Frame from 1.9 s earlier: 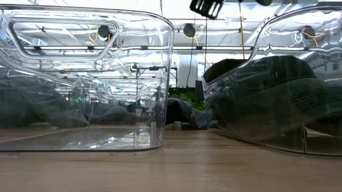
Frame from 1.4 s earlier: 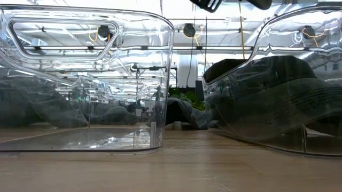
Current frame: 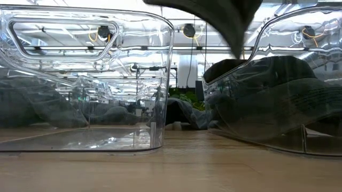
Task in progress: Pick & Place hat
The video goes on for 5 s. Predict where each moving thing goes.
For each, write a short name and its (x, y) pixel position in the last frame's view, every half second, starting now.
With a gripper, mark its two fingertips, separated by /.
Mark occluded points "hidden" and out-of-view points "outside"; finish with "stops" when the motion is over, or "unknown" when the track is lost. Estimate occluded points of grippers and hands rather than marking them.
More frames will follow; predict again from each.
dark baseball cap: (219, 10) (276, 2) (291, 16) (290, 27) (289, 37) (289, 48) (279, 56) (273, 60) (268, 62) (268, 67) (270, 73)
clear plastic bin: (286, 88) (286, 88) (286, 88) (286, 88) (286, 88) (286, 88) (286, 88) (283, 89) (279, 89) stops
dark baseball cap: (275, 97) (275, 97) (275, 97) (275, 97) (275, 97) (275, 97) (275, 99) (273, 101) (270, 101) stops
black robot gripper: outside outside outside outside outside (259, 19)/(265, 20) (253, 32)/(263, 33) outside outside outside outside

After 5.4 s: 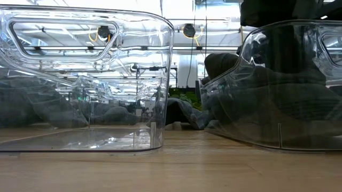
dark baseball cap: (271, 77) (280, 73) stops
grey baseball cap: (184, 114) (184, 114) (184, 114) (184, 114) (184, 114) (185, 115) (184, 115) (186, 108) (202, 36) (243, 4) hidden
clear plastic bin: (277, 91) (286, 91) stops
dark baseball cap: (269, 105) (279, 104) stops
black robot gripper: (275, 72)/(286, 72) (270, 32)/(275, 34) (233, 19)/(236, 21) (196, 27)/(198, 28) (188, 95)/(192, 93) (186, 110)/(191, 109) (188, 110)/(191, 109) (188, 95)/(190, 95) (202, 25)/(205, 27) outside outside

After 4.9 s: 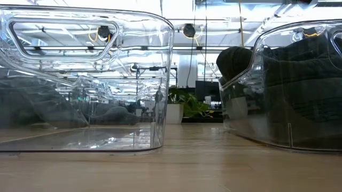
grey baseball cap: hidden hidden hidden hidden hidden hidden hidden hidden hidden (239, 1) (208, 3)

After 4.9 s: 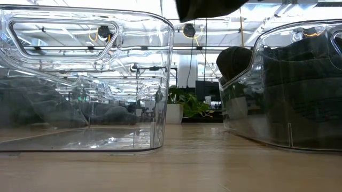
grey baseball cap: (211, 2) (189, 10) (176, 21) (178, 18) (182, 9) (184, 2) (185, 5) (186, 13) (187, 15) (187, 9) (184, 2)
black robot gripper: outside (218, 17)/(220, 19) (206, 35)/(208, 37) (204, 36)/(212, 50) (197, 21)/(209, 33) (196, 6)/(208, 13) (201, 5)/(212, 9) (203, 13)/(212, 18) (200, 17)/(208, 23) (196, 11)/(203, 15) (194, 5)/(199, 7)

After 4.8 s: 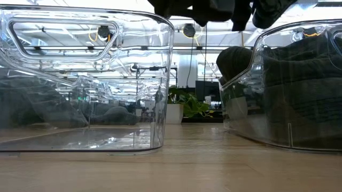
grey baseball cap: (188, 2) (179, 2) (174, 3) (164, 2) (155, 1) (128, 12) (107, 22) (107, 31) (115, 47) (118, 63) (123, 71)
clear plastic bin: (80, 81) (80, 81) (80, 81) (80, 81) (80, 81) (79, 80) (78, 79) (79, 78) (92, 75) (81, 76) (81, 76)
black robot gripper: (195, 4)/(200, 7) (192, 5)/(196, 7) (190, 4)/(193, 6) outside outside outside (149, 7)/(153, 9) (147, 13)/(151, 15) (145, 22)/(150, 25) (143, 33)/(149, 35) (142, 27)/(153, 29)

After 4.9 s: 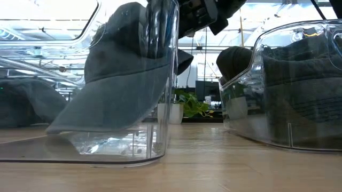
grey baseball cap: (123, 72) (122, 69) (121, 69) (120, 69) (113, 76) (113, 79) (96, 63) (88, 90) (90, 92) (92, 94) (94, 95)
clear plastic bin: (81, 76) (81, 76) (81, 76) (81, 76) (78, 76) (83, 76) (81, 77) (73, 79) stops
black robot gripper: (142, 31)/(151, 33) (144, 11)/(160, 15) (156, 23)/(166, 27) (168, 36)/(172, 39) (163, 54)/(167, 59) (161, 60)/(166, 67) (123, 28)/(127, 32) (126, 72)/(131, 76) (119, 72)/(126, 76) (113, 72)/(121, 75) (110, 72)/(118, 75)

